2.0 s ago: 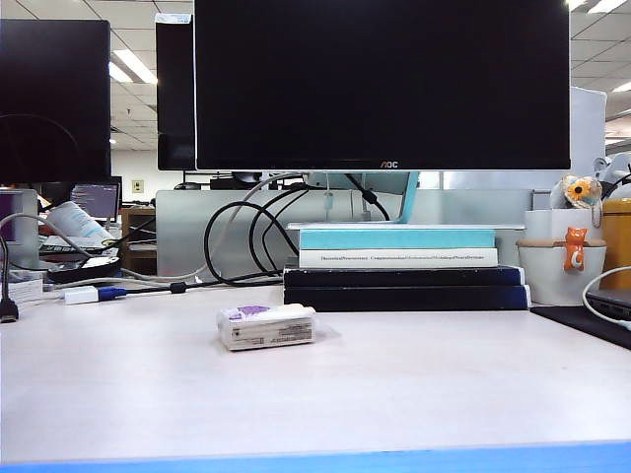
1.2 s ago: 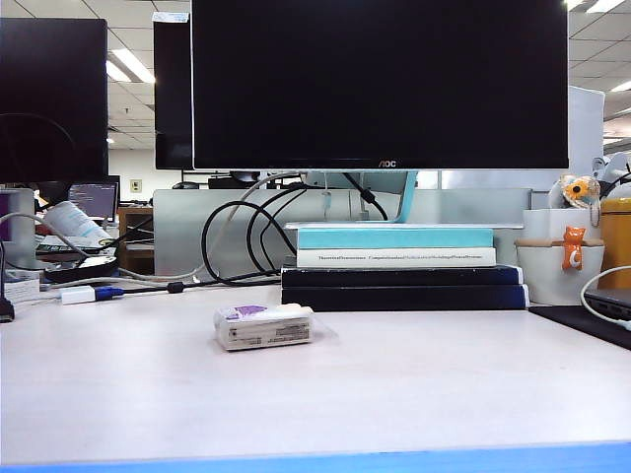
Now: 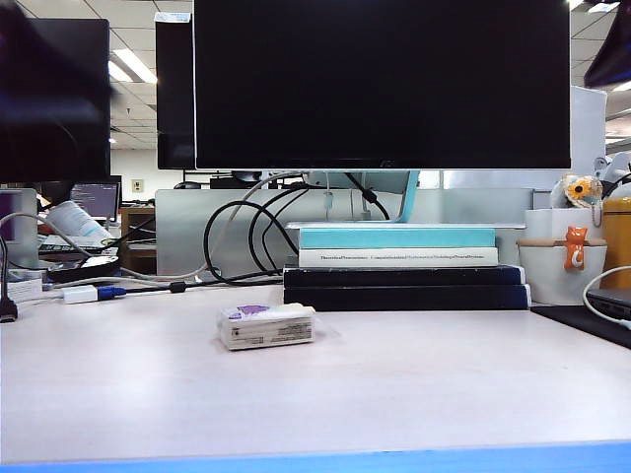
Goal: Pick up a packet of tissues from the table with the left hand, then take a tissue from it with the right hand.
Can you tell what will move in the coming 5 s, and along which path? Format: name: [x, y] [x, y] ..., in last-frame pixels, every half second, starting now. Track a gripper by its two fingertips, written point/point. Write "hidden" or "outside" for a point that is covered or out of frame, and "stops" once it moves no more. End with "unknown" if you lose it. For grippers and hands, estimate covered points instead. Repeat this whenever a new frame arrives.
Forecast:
white and purple tissue packet: [266, 327] [266, 327] [266, 327] [266, 327] [266, 327] [267, 327] [267, 326] [275, 330] [278, 330] [281, 321] [297, 288]
folded white tissue: [270, 313] [270, 313] [270, 313] [270, 313] [270, 313] [272, 313] [272, 313] [280, 316] [283, 316] [286, 308] [300, 275]
robot's left gripper: [88, 103]/[111, 91] [165, 192]/[190, 207] [205, 229]/[227, 236] [224, 287]/[245, 301] [240, 321]/[260, 335] [268, 336]/[292, 356] [265, 335]/[285, 347] [272, 291]/[290, 303] [262, 336]/[284, 363] [265, 339]/[280, 354] [280, 319]/[291, 329]
robot's right gripper: [589, 74]/[589, 74] [541, 144]/[541, 144] [526, 152]/[526, 152] [524, 151]/[524, 151] [522, 172]/[522, 172] [521, 179]/[521, 179] [521, 177]/[521, 177] [484, 157]/[484, 157] [481, 155]/[481, 155] stops

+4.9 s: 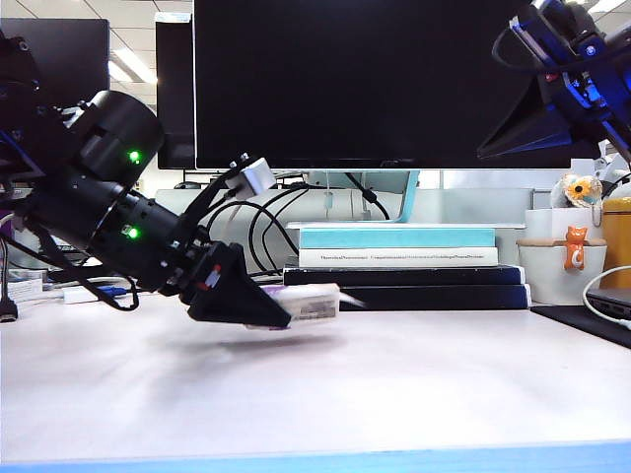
white and purple tissue packet: [289, 306] [328, 211] [380, 168] [398, 158] [386, 169] [328, 196] [273, 243] [260, 314] [257, 333] stops
folded white tissue: [293, 295] [331, 197] [383, 151] [404, 140] [446, 146] [479, 187] [495, 250] [501, 322] [503, 341] stops
robot's left gripper: [279, 318]/[290, 327] [322, 234]/[332, 241] [374, 186]/[386, 192] [376, 179]/[386, 183] [399, 155]/[411, 159] [302, 203]/[317, 210] [256, 280]/[270, 284] [246, 288]/[268, 295] [225, 282]/[270, 293] [156, 152]/[210, 150] outside/[9, 83]
robot's right gripper: [478, 154]/[478, 154] [453, 137]/[453, 137] [434, 84]/[434, 88] [439, 110]/[441, 122] [432, 116]/[433, 121] [505, 172]/[506, 173] [497, 252]/[498, 253] [506, 295]/[513, 300] [482, 273]/[549, 320] [515, 138]/[582, 168] outside

